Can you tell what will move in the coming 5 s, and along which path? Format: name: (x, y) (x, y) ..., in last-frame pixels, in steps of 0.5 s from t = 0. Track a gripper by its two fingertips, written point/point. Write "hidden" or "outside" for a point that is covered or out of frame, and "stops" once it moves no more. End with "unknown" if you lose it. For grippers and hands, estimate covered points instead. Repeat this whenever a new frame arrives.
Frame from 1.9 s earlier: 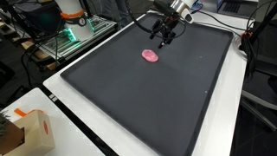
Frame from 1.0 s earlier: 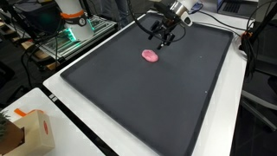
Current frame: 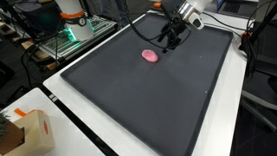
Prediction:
gripper: (163, 53)/(159, 42) (164, 56)/(165, 45) (160, 63)/(168, 52) (152, 69)/(167, 60) (139, 67)/(157, 63) (135, 62)/(153, 62) (137, 55)/(152, 59) (135, 55)/(149, 60) (133, 54)/(146, 60) stops

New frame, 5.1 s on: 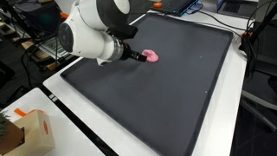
gripper: (132, 53)/(145, 58) (134, 54)/(148, 58) (136, 51)/(152, 56) (140, 44)/(157, 49) (139, 34)/(157, 38) (140, 27)/(158, 31) (140, 32)/(157, 36) (142, 43)/(157, 48) (144, 51)/(157, 55) (148, 54)/(154, 56) (150, 55)/(152, 56)

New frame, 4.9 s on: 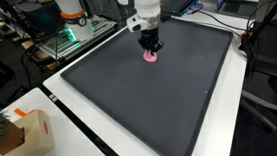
gripper: (150, 55)/(152, 56) (150, 56)/(151, 56) (149, 55)/(153, 56) (145, 50)/(158, 54) (140, 48)/(155, 52) (134, 50)/(148, 55) (128, 55)/(142, 61) (125, 57)/(138, 63) (129, 57)/(143, 63) (134, 61)/(150, 65) (137, 61)/(155, 61)

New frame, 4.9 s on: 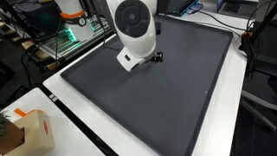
gripper: (137, 61)/(154, 62) (141, 60)/(158, 58) (148, 59)/(161, 53) (153, 57)/(160, 50) (158, 56)/(158, 48) (158, 56)/(155, 47) (157, 53)/(153, 45) (158, 51)/(154, 42) (157, 46)/(154, 37) (160, 45)/(161, 36) (156, 41)/(161, 33)

